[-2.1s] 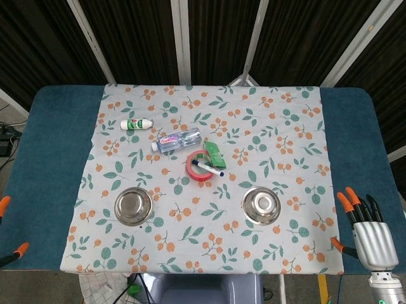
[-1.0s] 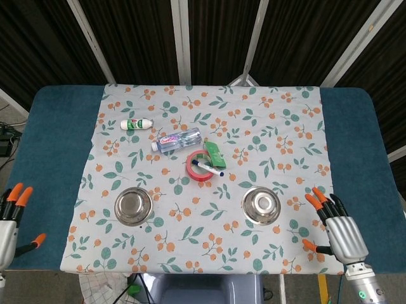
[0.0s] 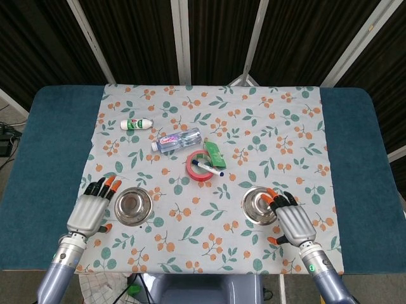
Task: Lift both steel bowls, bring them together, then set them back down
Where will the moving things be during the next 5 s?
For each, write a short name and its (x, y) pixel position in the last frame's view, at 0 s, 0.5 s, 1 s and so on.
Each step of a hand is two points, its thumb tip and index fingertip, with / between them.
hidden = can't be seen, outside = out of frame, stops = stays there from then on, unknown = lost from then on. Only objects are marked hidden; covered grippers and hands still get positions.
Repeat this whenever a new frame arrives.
steel bowl: (133, 206) (133, 206) (133, 206) (133, 205) (133, 203) (133, 202) (133, 198) (128, 194) (120, 188) (115, 184) (115, 182)
steel bowl: (261, 206) (261, 206) (261, 206) (262, 206) (263, 208) (265, 210) stops
left robot hand: (111, 225)/(121, 181) (124, 221)/(135, 181) (130, 220)/(141, 183) (131, 219)/(141, 182) (131, 217)/(141, 180) (131, 215)/(141, 178) (129, 213)/(140, 174) (124, 211)/(134, 168) (117, 206)/(124, 161) (113, 205)/(117, 157) (113, 204)/(116, 155)
right robot hand: (268, 238)/(262, 196) (262, 237)/(255, 195) (257, 234)/(251, 194) (249, 230)/(242, 192) (247, 230)/(241, 192) (252, 228)/(245, 192) (256, 226)/(251, 191) (266, 223)/(259, 187) (270, 225)/(265, 191) (266, 227)/(263, 193) (264, 228)/(261, 193)

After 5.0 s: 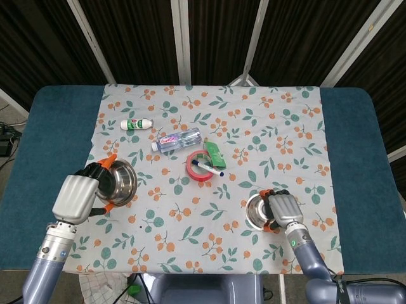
steel bowl: (115, 182) (119, 178) (122, 179) (119, 180) (121, 178) (137, 183) (156, 193) (165, 201) (172, 207) (168, 207) (155, 205)
steel bowl: (265, 212) (261, 208) (262, 191) (265, 172) (264, 174) (248, 184) (229, 187) (214, 193) (201, 205) (201, 207) (212, 200)
left robot hand: (113, 204)/(116, 155) (118, 201)/(117, 151) (123, 203)/(120, 152) (121, 205)/(119, 153) (127, 203)/(124, 151) (141, 208)/(141, 157) (157, 218)/(160, 166) (167, 226)/(170, 174) (173, 231)/(176, 180) (168, 231)/(172, 180) (156, 229)/(158, 178)
right robot hand: (264, 228)/(261, 193) (262, 224)/(259, 189) (260, 209)/(262, 171) (262, 193)/(266, 151) (264, 197)/(261, 150) (248, 208)/(242, 158) (228, 211)/(224, 161) (213, 217)/(209, 166) (201, 230)/(195, 177) (201, 232)/(196, 179) (211, 225)/(207, 173)

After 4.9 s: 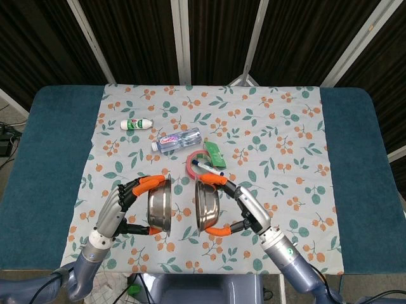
steel bowl: (160, 205) (145, 205) (152, 206) (167, 210) (165, 216) (141, 203) (146, 193) (135, 186) (130, 191) (133, 197) (137, 201)
steel bowl: (206, 205) (218, 196) (205, 208) (191, 219) (187, 217) (212, 200) (238, 194) (256, 199) (259, 206) (250, 210) (253, 212)
left robot hand: (161, 229)/(164, 179) (148, 229)/(149, 177) (155, 231)/(156, 179) (170, 235)/(173, 184) (173, 242)/(169, 189) (146, 228)/(143, 176) (141, 215)/(147, 170) (130, 207)/(137, 164) (124, 210)/(134, 171) (128, 215)/(139, 177) (130, 218)/(143, 180)
right robot hand: (206, 229)/(201, 177) (217, 221)/(214, 169) (206, 234)/(199, 179) (191, 244)/(183, 189) (184, 243)/(180, 188) (210, 225)/(207, 174) (237, 216)/(235, 171) (261, 219)/(251, 178) (268, 225)/(251, 188) (260, 228)/(241, 192) (262, 228)/(243, 194)

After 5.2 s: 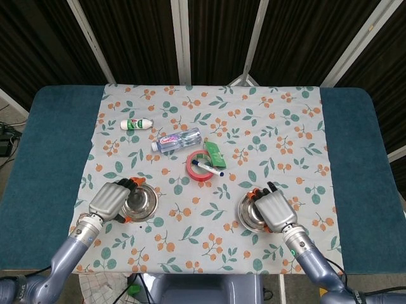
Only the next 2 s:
left robot hand: (131, 219)/(145, 180) (136, 221)/(151, 181) (128, 221)/(142, 178) (93, 229)/(99, 184) (65, 241)/(62, 195)
right robot hand: (266, 228)/(248, 194) (271, 229)/(253, 193) (272, 227)/(257, 190) (287, 230)/(281, 189) (311, 241)/(313, 196)

